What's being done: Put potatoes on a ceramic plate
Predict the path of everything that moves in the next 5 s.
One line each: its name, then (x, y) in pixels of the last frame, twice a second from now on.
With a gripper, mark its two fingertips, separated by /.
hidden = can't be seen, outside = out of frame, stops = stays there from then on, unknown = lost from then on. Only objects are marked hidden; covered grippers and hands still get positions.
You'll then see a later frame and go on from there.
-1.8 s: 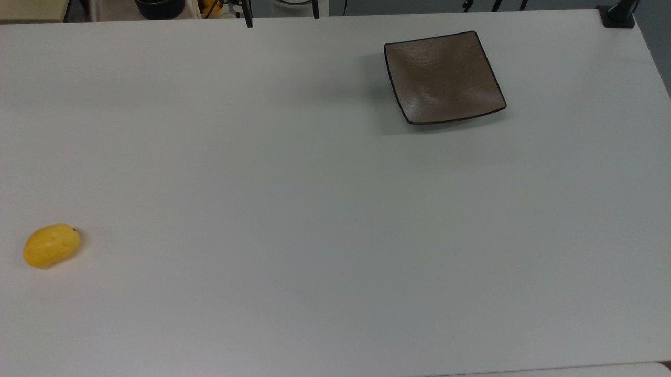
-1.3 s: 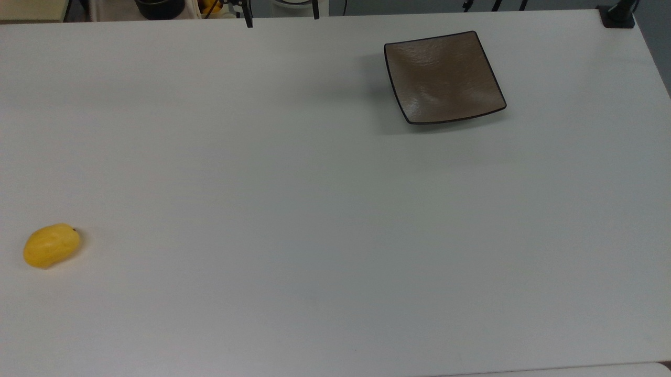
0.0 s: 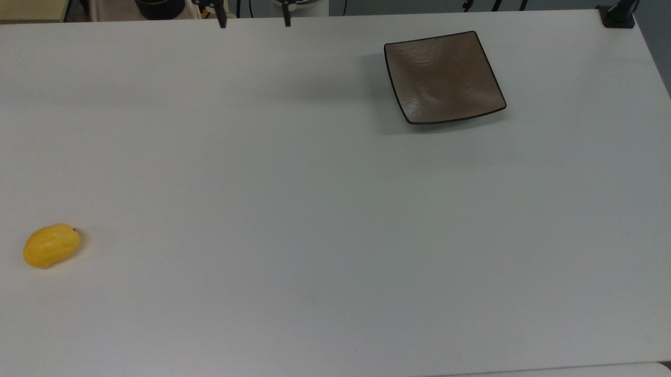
yellow potato: (52, 245) (52, 245) (52, 245) (52, 245) (52, 245) (52, 245) (51, 245) (48, 245) (30, 237) (96, 185) (171, 129)
gripper: (224, 24)/(283, 23) (148, 46)/(199, 64) (59, 118)/(94, 149) (30, 177)/(53, 211) (34, 207)/(54, 240) (42, 217)/(63, 250) (41, 225)/(61, 255) (44, 233)/(59, 254) (26, 228)/(43, 249) (57, 194)/(80, 213) (162, 119)/(196, 130)

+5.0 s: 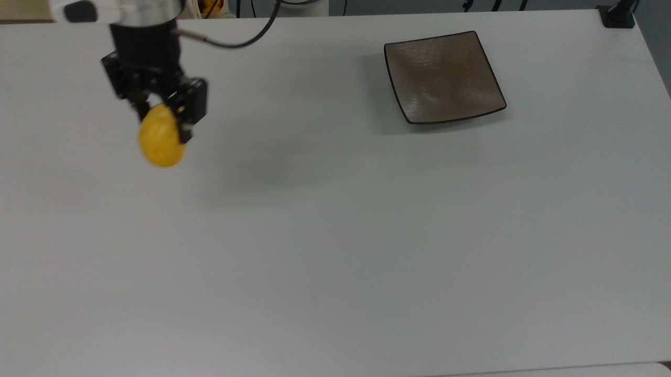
yellow potato: (161, 135) (285, 59) (376, 37) (427, 51) (442, 71) (440, 78) stops
gripper: (152, 125)/(186, 137) (267, 59)/(303, 54) (360, 41)/(392, 27) (416, 53)/(443, 39) (427, 76)/(453, 67) (421, 78)/(452, 69) (411, 73)/(452, 64) (343, 51)/(397, 51) (269, 11)/(327, 18) (214, 4)/(273, 1) (234, 13)/(292, 8)

